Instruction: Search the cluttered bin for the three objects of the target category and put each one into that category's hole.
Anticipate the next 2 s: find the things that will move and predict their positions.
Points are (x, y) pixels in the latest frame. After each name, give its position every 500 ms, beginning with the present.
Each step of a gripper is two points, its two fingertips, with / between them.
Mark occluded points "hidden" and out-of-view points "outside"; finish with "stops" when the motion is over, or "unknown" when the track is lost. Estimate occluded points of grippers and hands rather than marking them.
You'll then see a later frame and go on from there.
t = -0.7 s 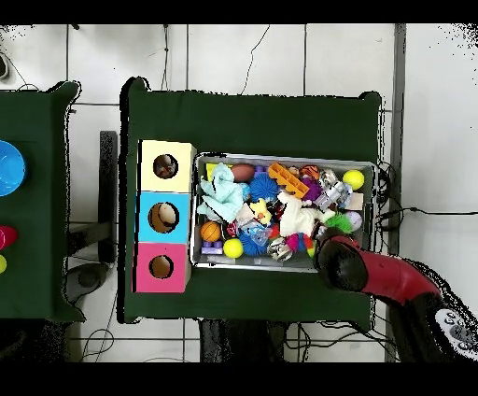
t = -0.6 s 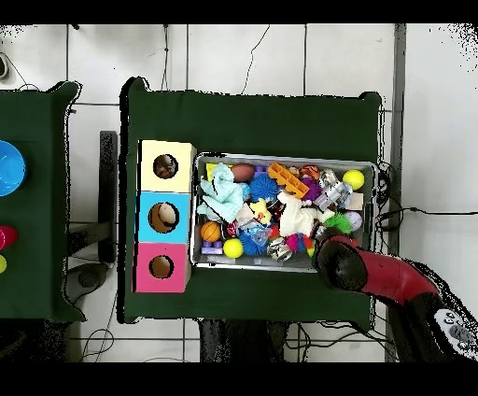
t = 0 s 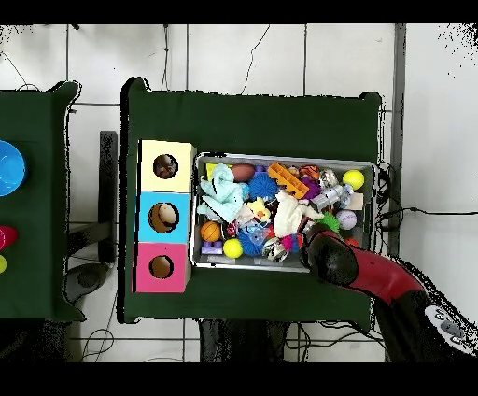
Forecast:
cream cloth: (294, 214) (288, 211) (284, 210) (281, 208) (279, 207)
green spiky ball: (329, 223) (321, 219) (317, 218) (312, 218) (309, 219)
gripper: (306, 218)/(318, 225) (299, 210)/(310, 217) (294, 207)/(305, 215) (291, 207)/(300, 216) (285, 206)/(294, 216)

